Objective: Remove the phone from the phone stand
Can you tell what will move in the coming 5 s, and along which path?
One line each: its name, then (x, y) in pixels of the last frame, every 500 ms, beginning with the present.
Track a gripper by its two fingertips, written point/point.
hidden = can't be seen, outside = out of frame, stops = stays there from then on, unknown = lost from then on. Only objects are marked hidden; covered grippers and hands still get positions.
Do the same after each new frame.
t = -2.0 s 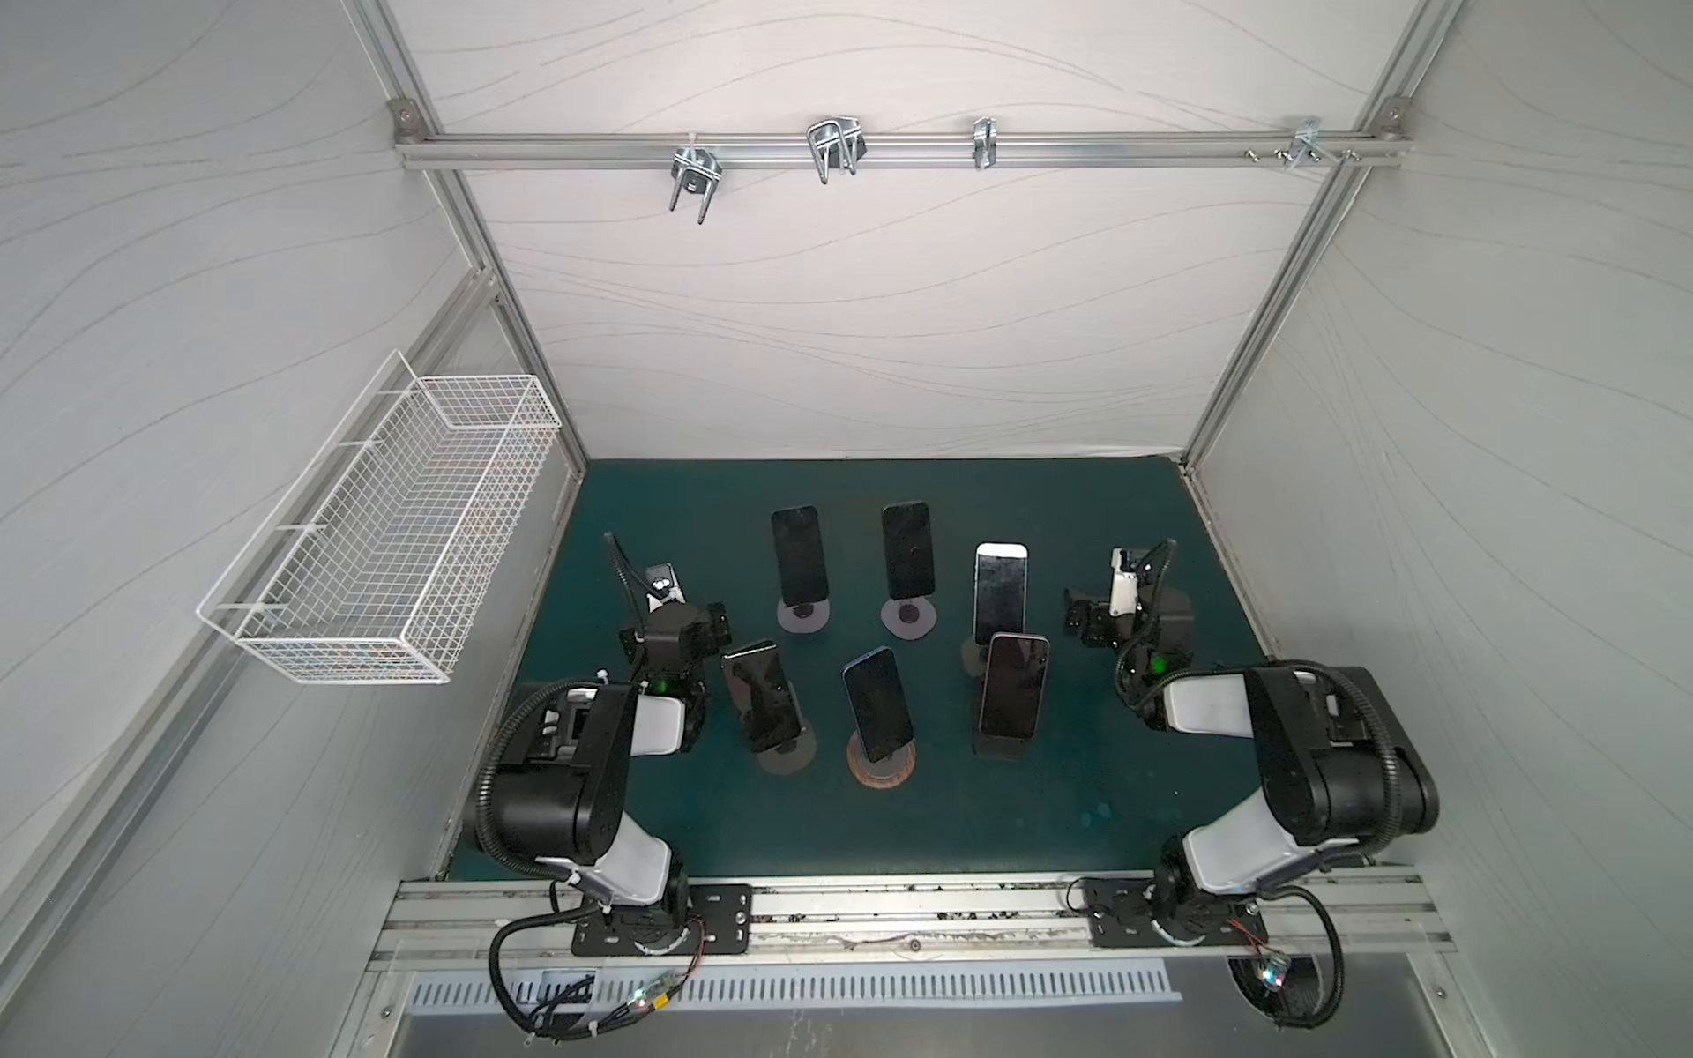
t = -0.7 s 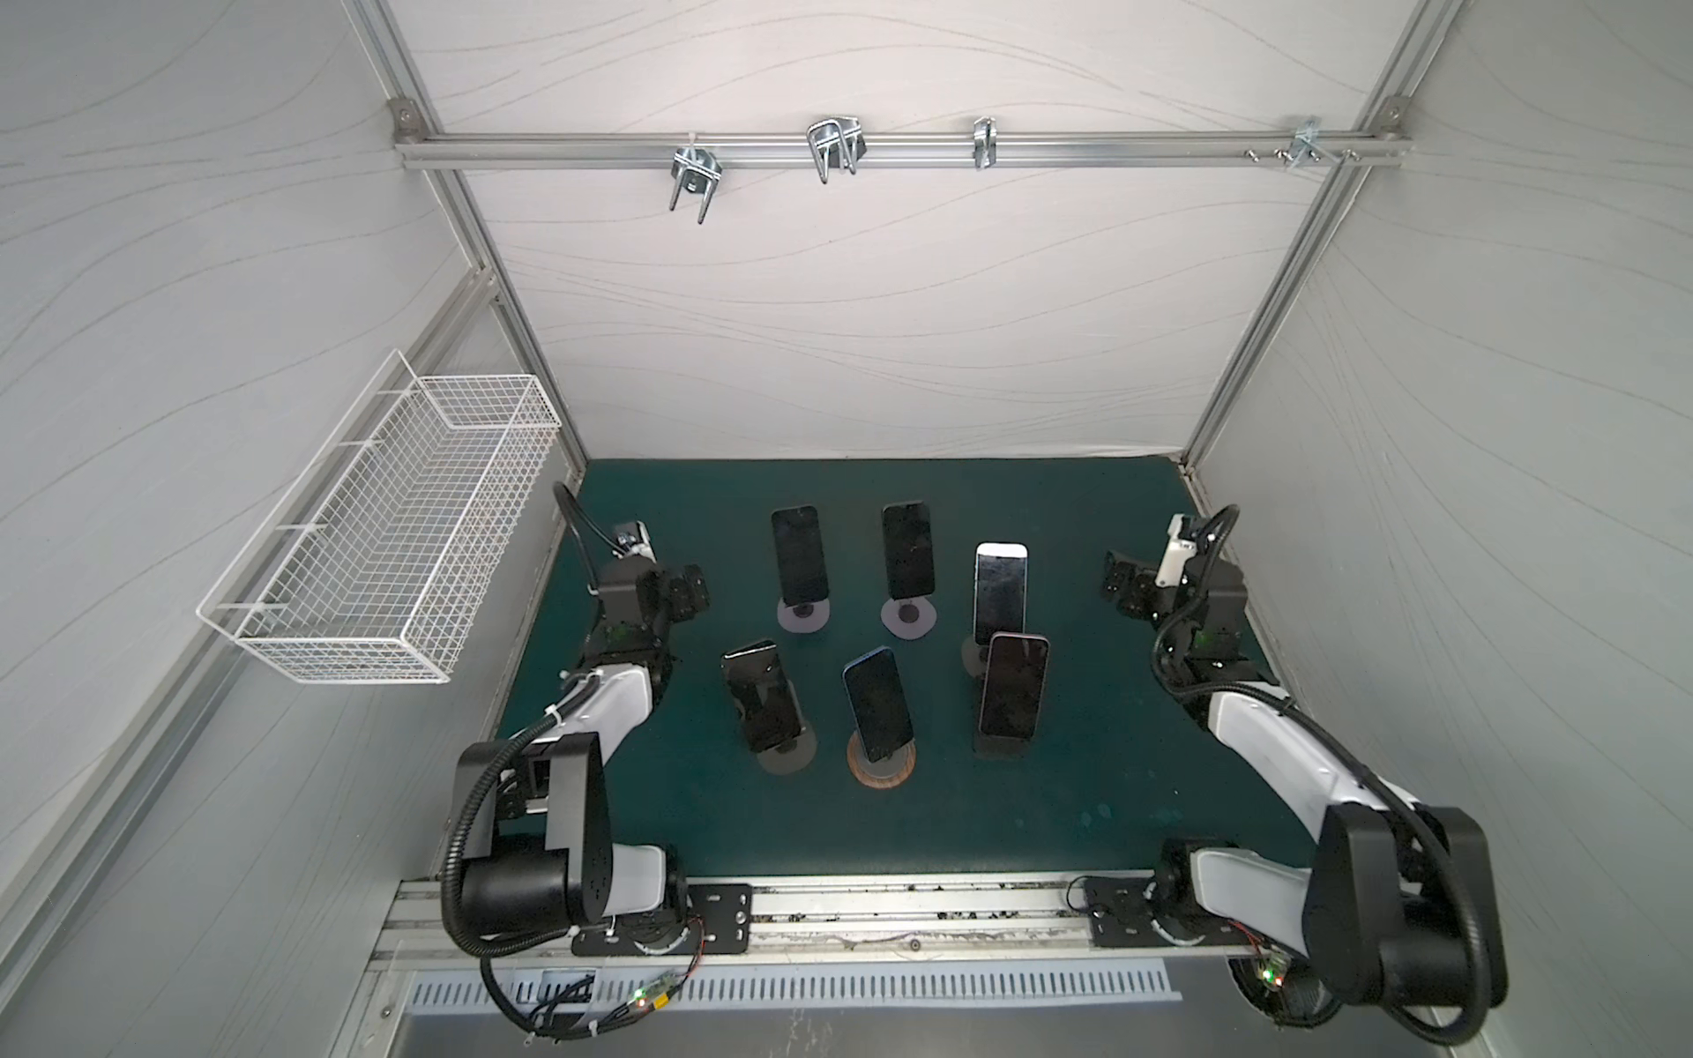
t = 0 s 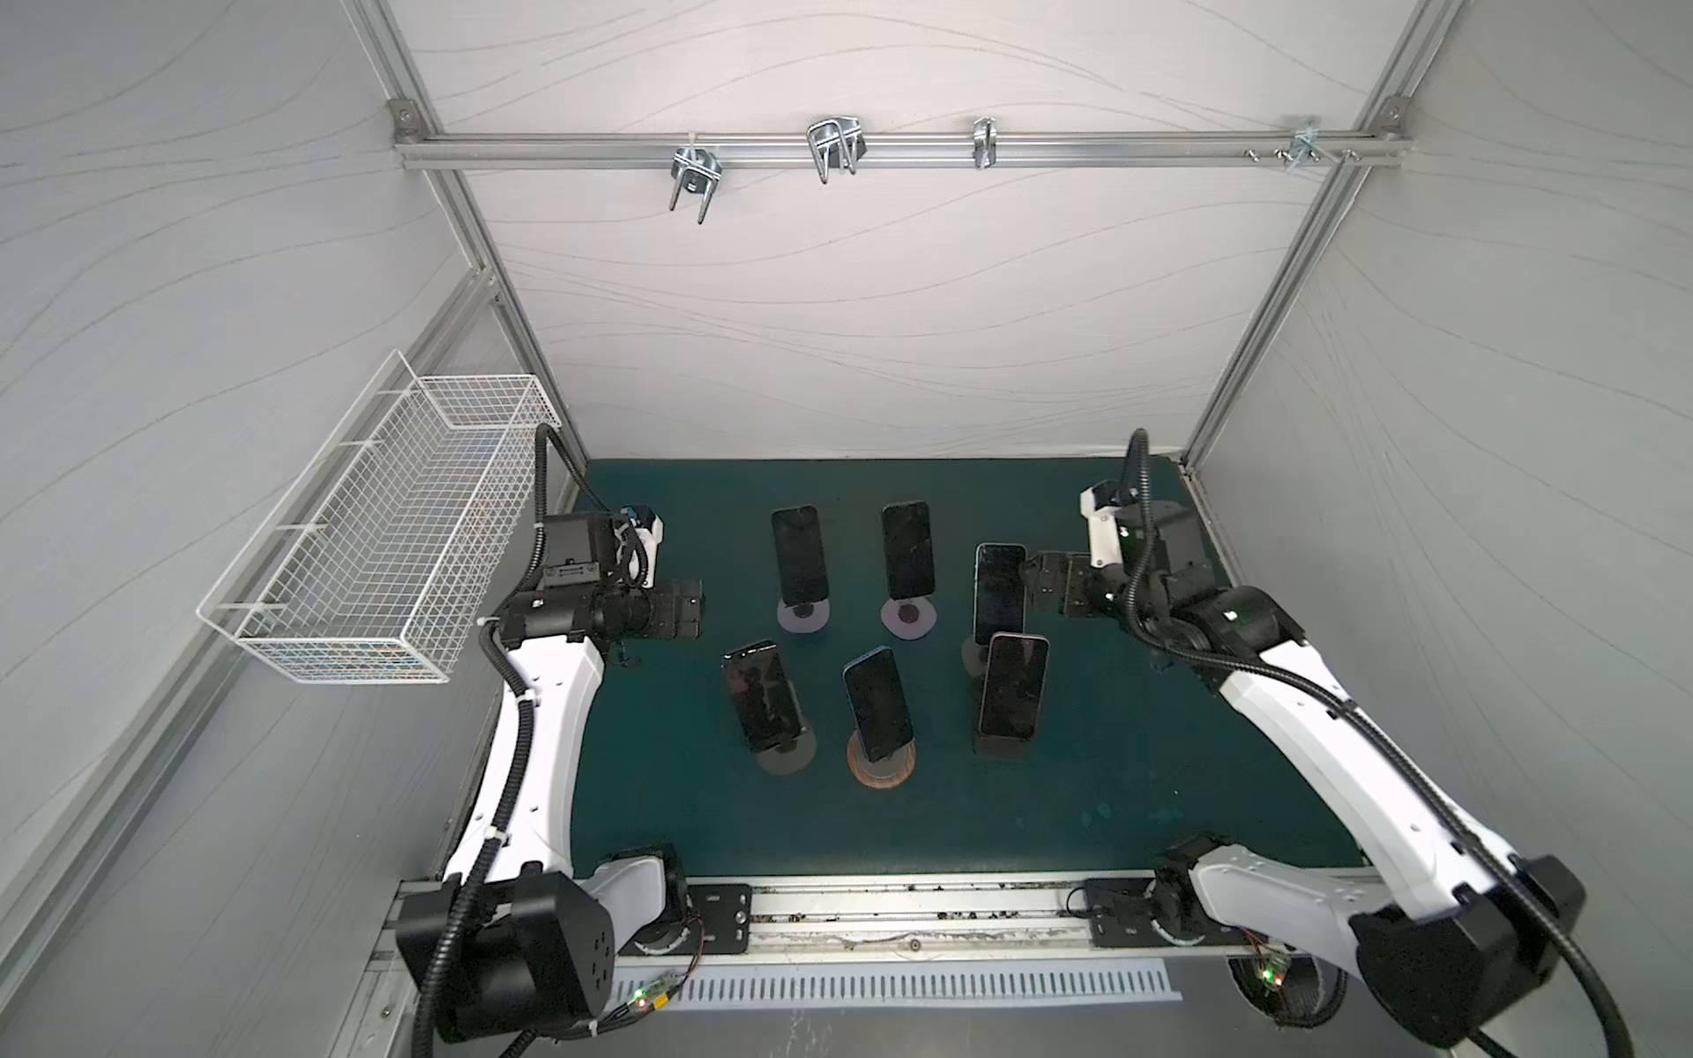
white-edged phone: (1000, 592) (1000, 592) (1000, 592) (1000, 592) (1011, 595) (1122, 600) (1112, 678) (1097, 698) stops
right gripper: (1026, 592)/(1029, 558) (984, 590)/(987, 553) (964, 580)/(967, 543) (973, 584)/(978, 555) (984, 582)/(989, 553) (1101, 572)/(1111, 543) (1084, 645)/(1092, 618) (1065, 659)/(1073, 632) (1059, 663)/(1062, 628) (1048, 658)/(1050, 618) (1015, 677)/(1018, 631)

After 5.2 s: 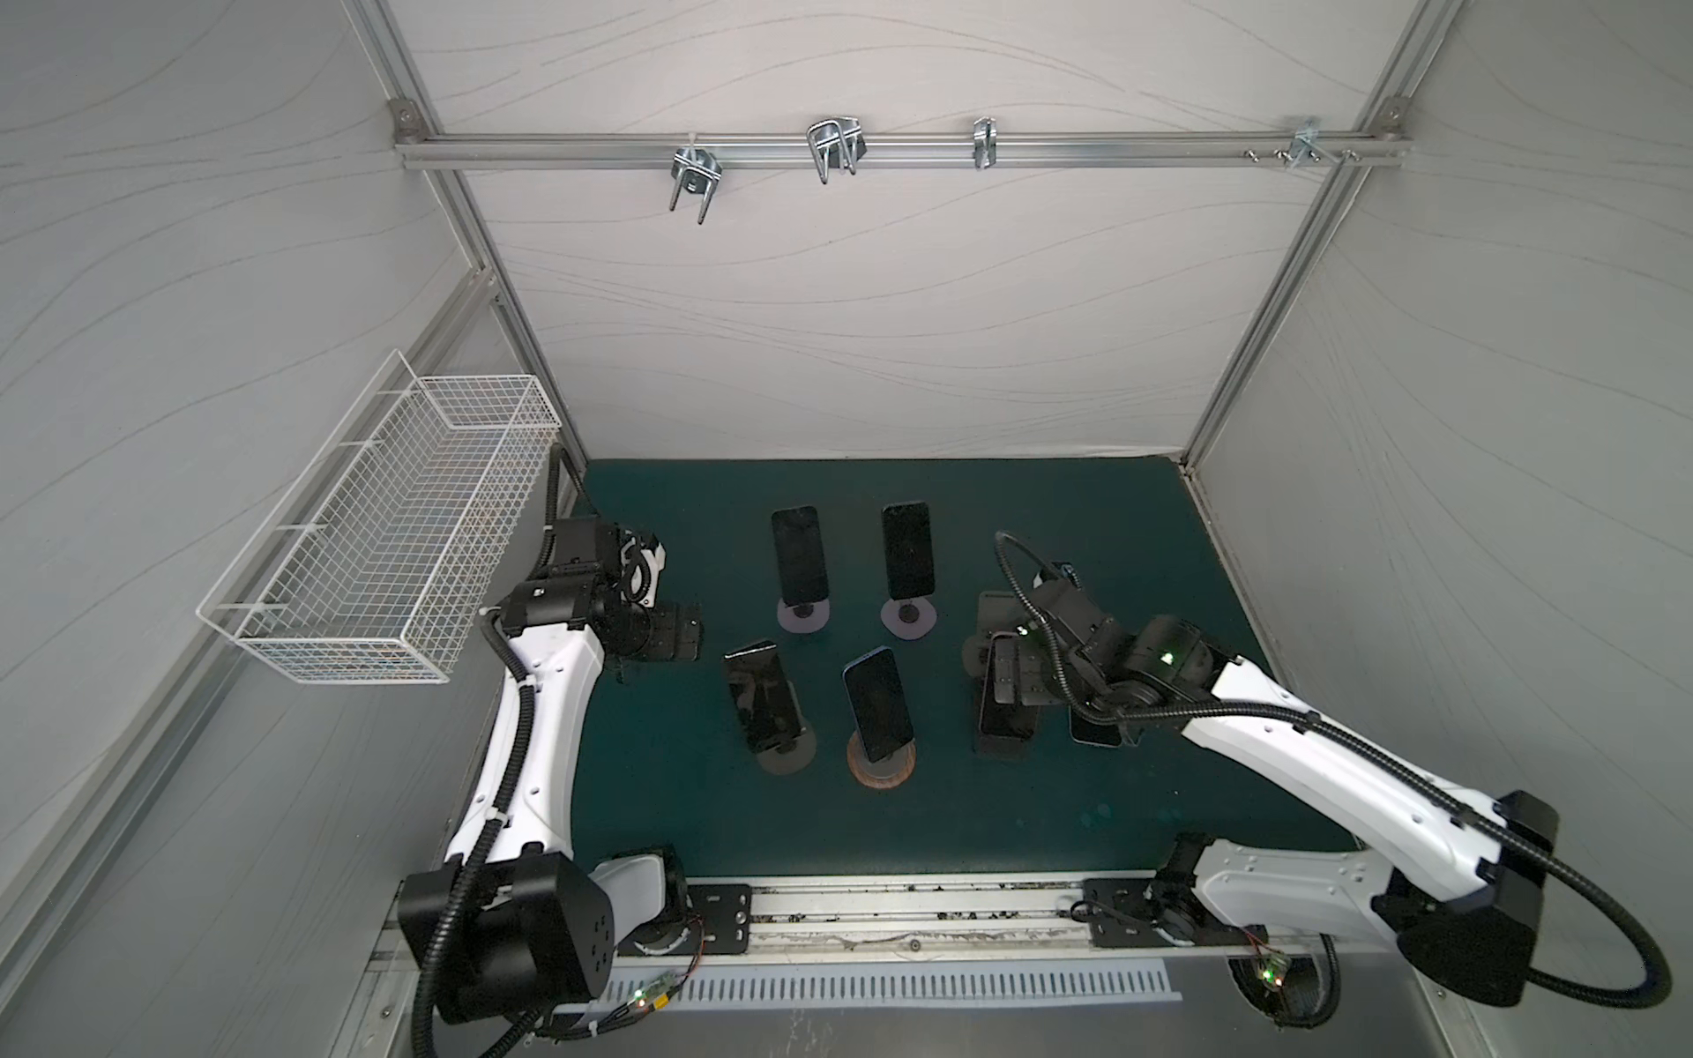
pink-edged phone: (1013, 685) (1013, 685) (1013, 685) (1042, 656) (1086, 603) (1112, 577) (1094, 581) (1087, 588) stops
right gripper: (992, 696)/(995, 645) (970, 696)/(971, 653) (968, 694)/(968, 659) (1006, 660)/(1010, 626) (1059, 596)/(1070, 563) (1083, 564)/(1093, 535) (1067, 565)/(1074, 538) (1058, 572)/(1063, 547) (1053, 580)/(1057, 554) (1059, 583)/(1062, 553) (1031, 580)/(1030, 546)

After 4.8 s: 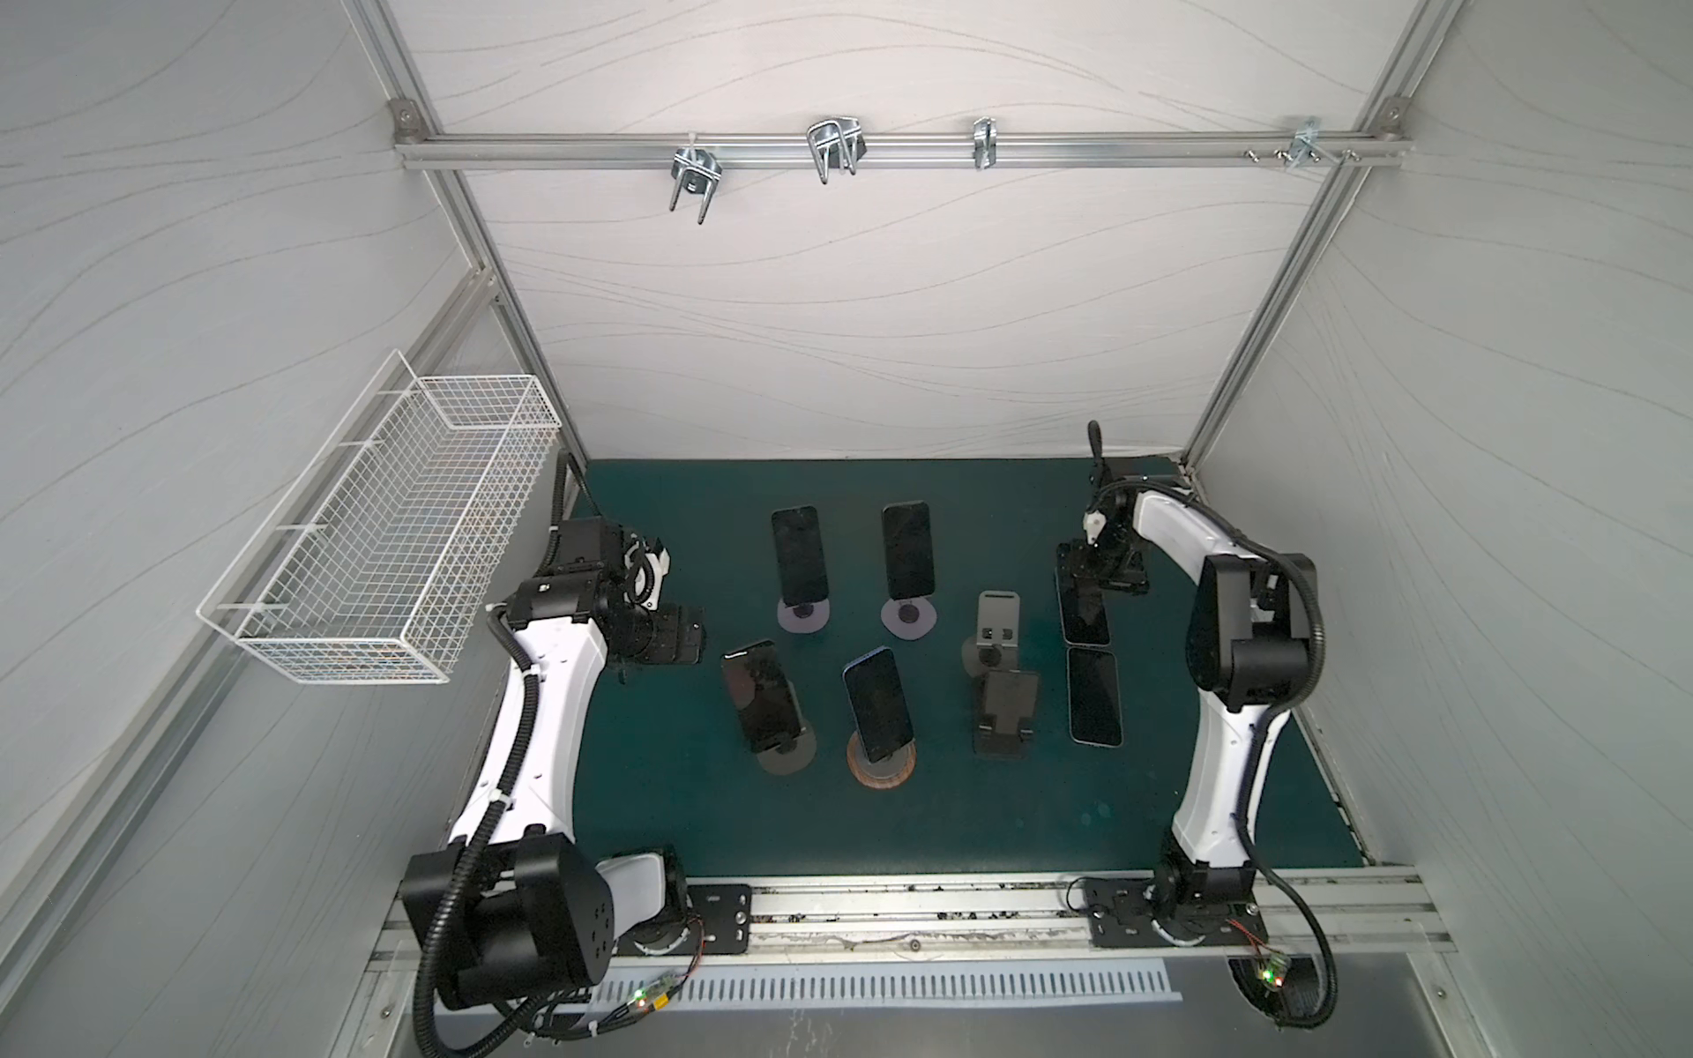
grey round-base phone stand: (992, 635) (992, 635) (992, 635) (992, 635) (992, 635) (992, 635) (992, 635) (992, 635) (1024, 563) (1077, 500) (1076, 511)
right gripper: (1069, 582)/(1071, 550) (988, 579)/(982, 542) (918, 571)/(909, 530) (888, 564)/(883, 522) (928, 582)/(923, 540) (959, 617)/(955, 573) (968, 633)/(965, 593) (973, 627)/(971, 600) (1011, 553)/(1013, 526) (1063, 489)/(1066, 463) (1061, 498)/(1063, 470)

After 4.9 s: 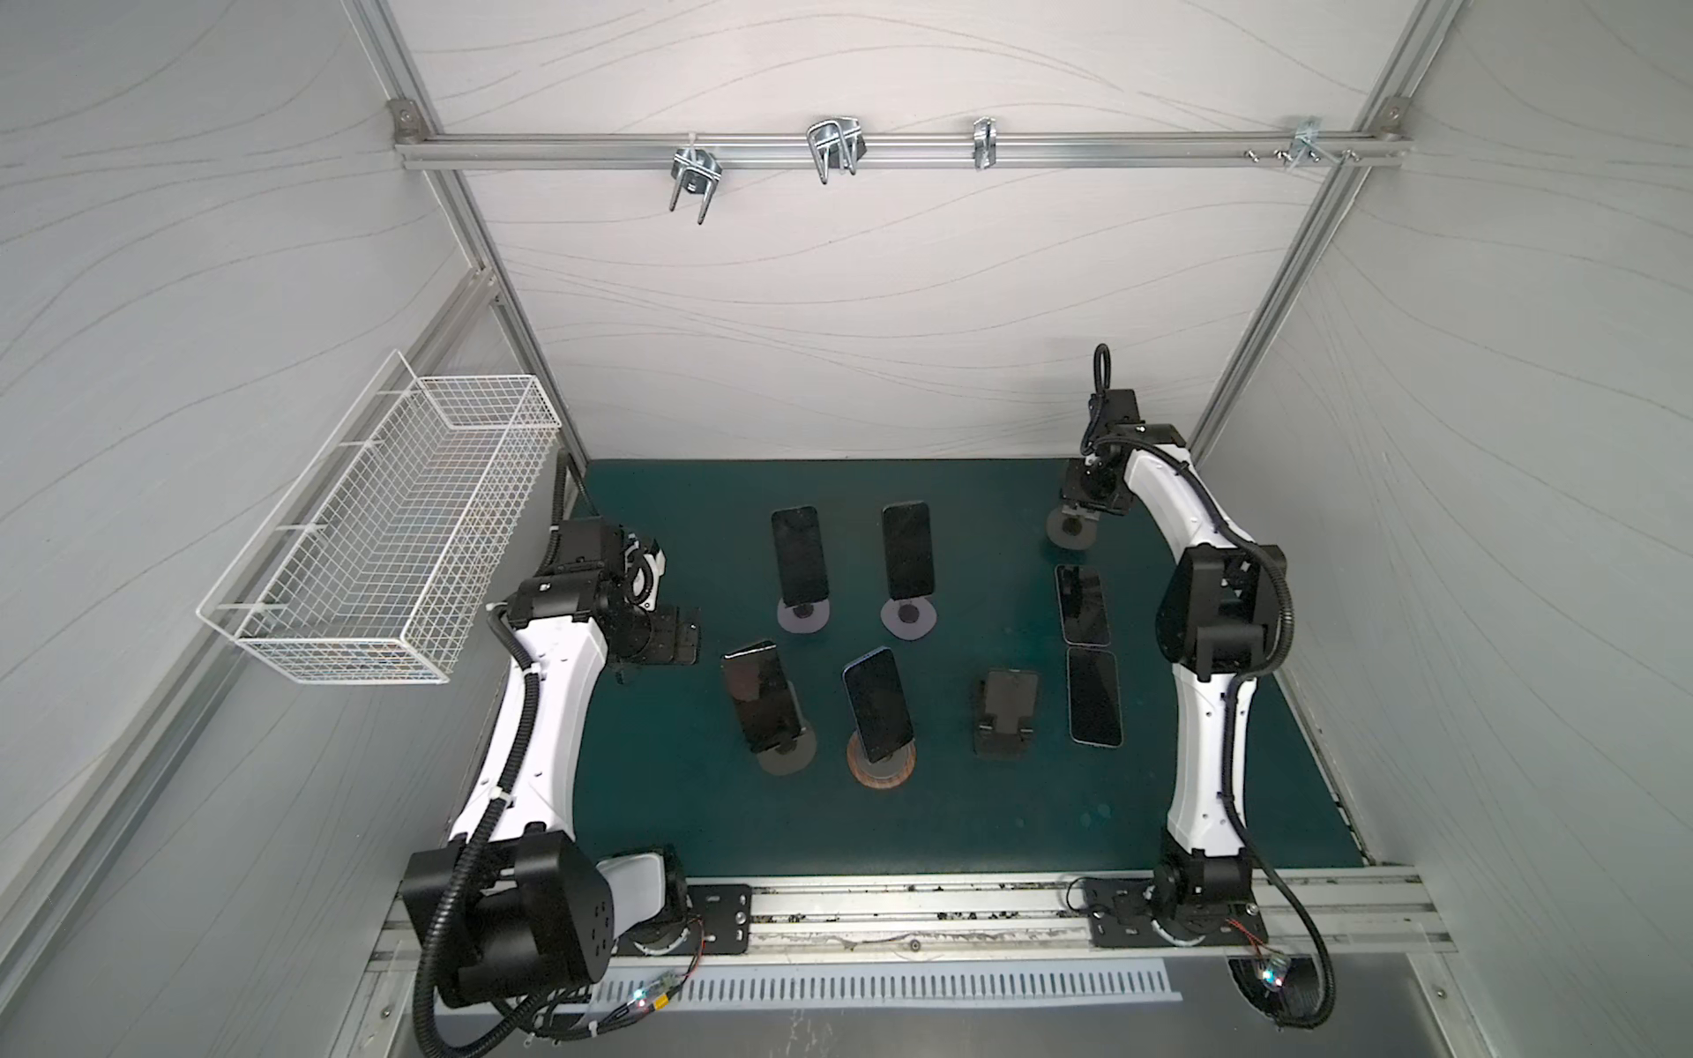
black folding phone stand: (1005, 712) (1005, 712) (1005, 712) (1005, 712) (1005, 712) (1006, 691) (1007, 671) (1008, 651) (1013, 553) (1012, 522) (1011, 521)
right gripper: (1063, 495)/(1066, 468) (1050, 510)/(1053, 476) (1050, 508)/(1053, 466) (995, 624)/(987, 577) (984, 719)/(979, 677) (984, 696)/(981, 658) (984, 672)/(984, 638) (984, 648)/(987, 619) (995, 548)/(999, 519) (997, 514)/(1000, 486) (994, 515)/(997, 481)

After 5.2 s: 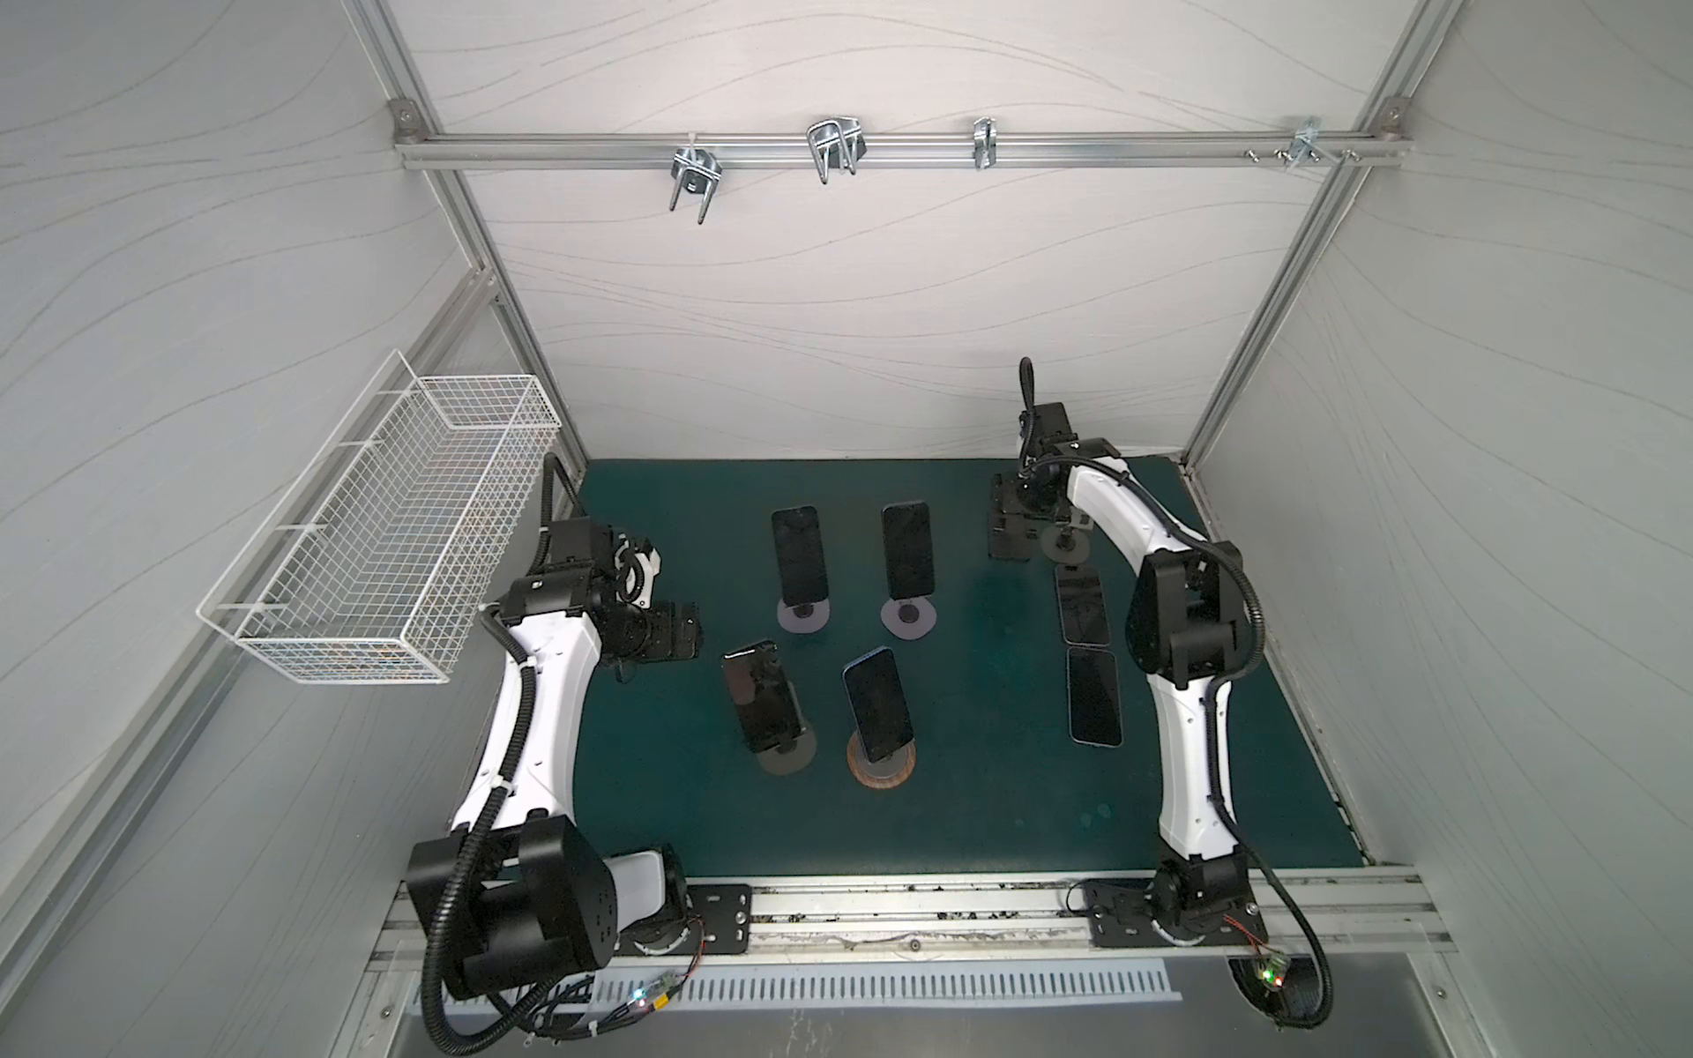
black phone: (907, 550) (907, 550) (907, 550) (907, 550) (907, 550) (910, 550) (963, 524) (1038, 594) (1019, 610) stops
right gripper: (992, 518)/(995, 479) (989, 500)/(989, 455) (894, 561)/(886, 518) (873, 555)/(868, 513) (880, 549)/(877, 518) (884, 548)/(881, 518) (939, 518)/(936, 487) (1014, 587)/(1014, 554) (995, 596)/(995, 568) stops

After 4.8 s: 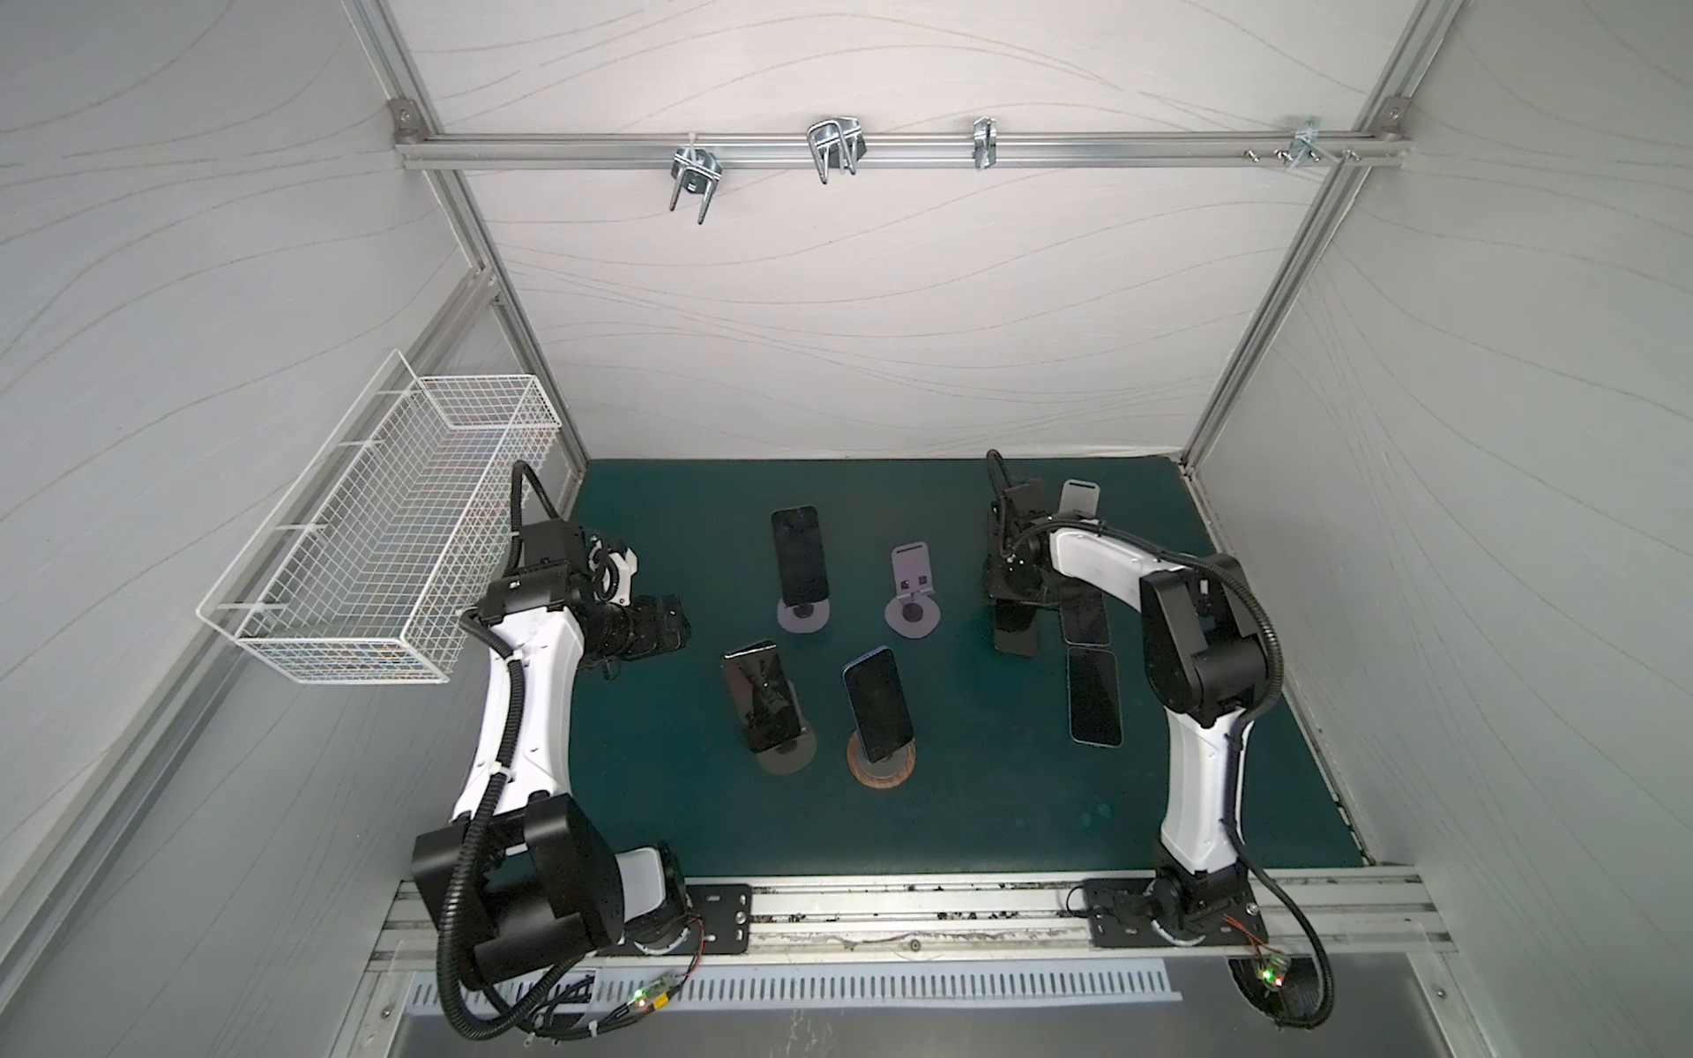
purple round-base phone stand: (913, 590) (913, 590) (913, 590) (913, 590) (913, 590) (913, 590) (913, 590) (916, 563) (935, 525) stops
right gripper: (987, 592)/(987, 566) (981, 598)/(981, 561) (963, 594)/(960, 555) (945, 591)/(938, 549) (927, 626)/(913, 583) (902, 607)/(888, 567) (898, 586)/(887, 554) (903, 548)/(895, 522) (922, 509)/(918, 484) (927, 509)/(925, 477) (910, 531)/(901, 489)

